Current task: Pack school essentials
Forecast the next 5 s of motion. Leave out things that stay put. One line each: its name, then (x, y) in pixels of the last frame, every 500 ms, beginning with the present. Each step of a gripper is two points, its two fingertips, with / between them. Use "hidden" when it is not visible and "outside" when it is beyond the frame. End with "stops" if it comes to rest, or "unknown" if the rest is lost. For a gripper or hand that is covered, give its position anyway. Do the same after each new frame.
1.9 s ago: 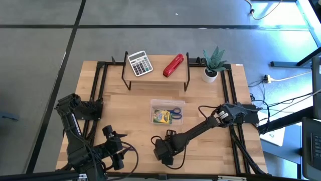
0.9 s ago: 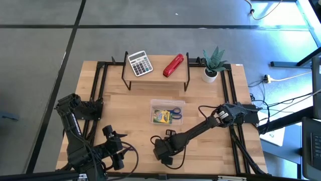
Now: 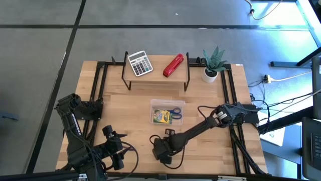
robot's right gripper: (165, 148)/(165, 144) (164, 148)/(165, 144) (164, 137)/(165, 134) (167, 124)/(168, 120) (167, 121)/(168, 117) (176, 121)/(177, 117) (176, 124)/(176, 120) stops

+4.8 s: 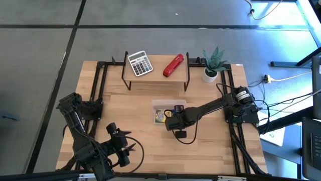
robot's left gripper: (131, 133)/(135, 143) (131, 133)/(135, 143) (131, 133)/(135, 143) (131, 133)/(135, 143) (125, 140)/(128, 151) (122, 146)/(123, 157) (124, 147)/(125, 156) (126, 144)/(127, 152) stops
robot's right gripper: (177, 124)/(176, 120) (177, 124)/(177, 120) (177, 124)/(177, 120) (178, 125)/(177, 119) (173, 130)/(173, 124) (167, 140)/(166, 132) stops

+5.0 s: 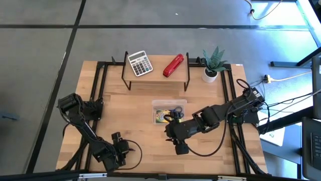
robot's left gripper: (127, 145)/(128, 152) (127, 146)/(128, 151) (127, 147)/(127, 149) (128, 148)/(128, 149) (130, 151)/(130, 153) (139, 148)/(140, 150) (151, 133)/(151, 134) (163, 116)/(163, 118) (169, 115)/(169, 117) stops
robot's right gripper: (166, 140)/(165, 133) (166, 140)/(165, 133) (166, 140)/(165, 132) (166, 140)/(165, 132) (167, 140)/(166, 132) (174, 133)/(173, 125) stops

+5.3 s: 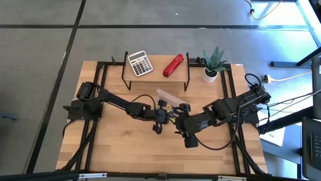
yellow crayon box: (168, 113) (168, 113) (168, 113) (168, 113) (166, 112) (165, 111) (164, 111) (162, 112) stops
robot's left gripper: (170, 115)/(169, 117) (170, 115)/(169, 117) (170, 115)/(169, 118) (167, 111)/(166, 113) (164, 106)/(164, 109) (157, 107)/(156, 110) (157, 109)/(156, 111) (157, 115)/(156, 117) (156, 116)/(156, 119) (148, 117)/(149, 121) (143, 123)/(143, 127)
robot's right gripper: (175, 133)/(174, 125) (175, 133)/(174, 125) (175, 133)/(174, 125) (175, 133)/(174, 125) (175, 133)/(174, 125) (175, 133)/(174, 125) (175, 135)/(174, 127) (175, 135)/(174, 127) (175, 135)/(174, 127) (177, 138)/(175, 130) (166, 139)/(165, 131)

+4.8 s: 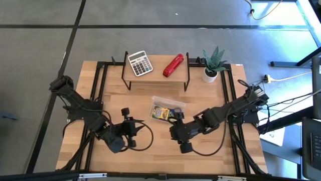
robot's right gripper: (172, 139)/(171, 132) (163, 134)/(162, 128) (160, 126)/(161, 120) (159, 122)/(161, 117) (159, 120)/(161, 115) (160, 121)/(162, 115) (161, 119)/(162, 117) (161, 120)/(162, 119) (162, 118)/(162, 117) (161, 115)/(162, 114) (164, 118)/(164, 117)

